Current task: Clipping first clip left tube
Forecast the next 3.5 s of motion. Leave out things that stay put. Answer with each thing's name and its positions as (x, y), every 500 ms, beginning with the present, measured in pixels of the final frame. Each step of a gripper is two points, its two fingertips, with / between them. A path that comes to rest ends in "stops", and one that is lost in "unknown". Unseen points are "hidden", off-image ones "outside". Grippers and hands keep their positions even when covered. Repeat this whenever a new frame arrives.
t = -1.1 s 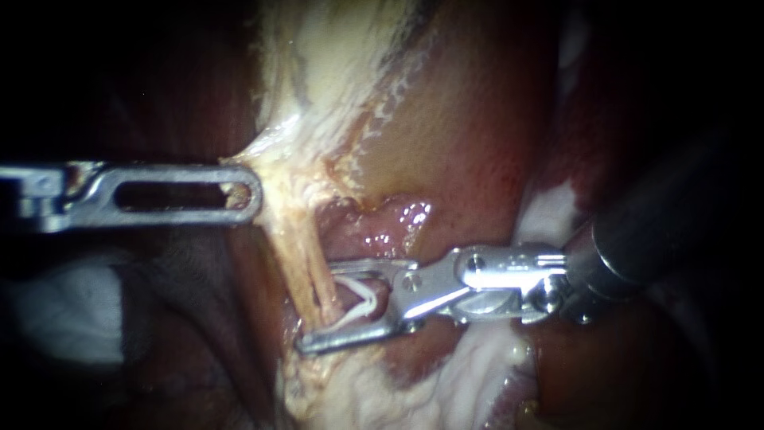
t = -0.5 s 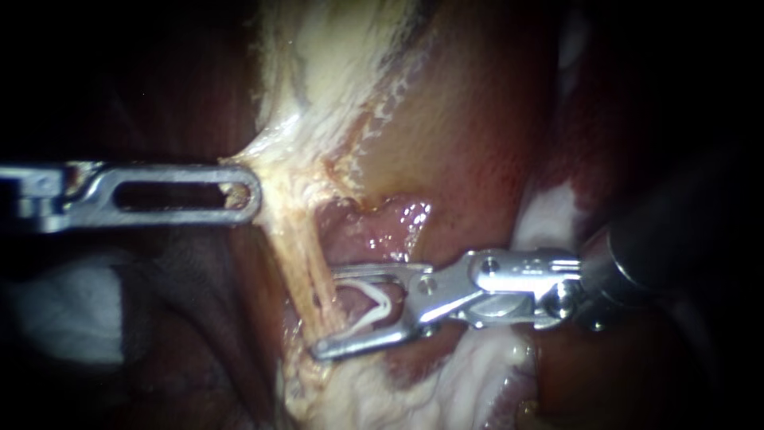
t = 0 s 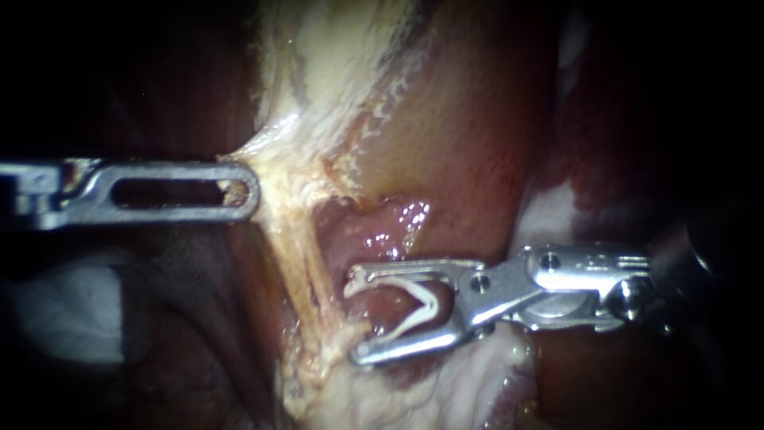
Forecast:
white surgical clip: (400, 311) (378, 317) (362, 316) (347, 315) (333, 333) (314, 345) (303, 341) (296, 336)
right gripper: (350, 274)/(355, 356) (326, 277)/(328, 367) (313, 280)/(315, 363) (303, 282)/(300, 361) (286, 303)/(290, 382) (265, 315)/(270, 395) (255, 322)/(260, 373) (251, 328)/(253, 350)

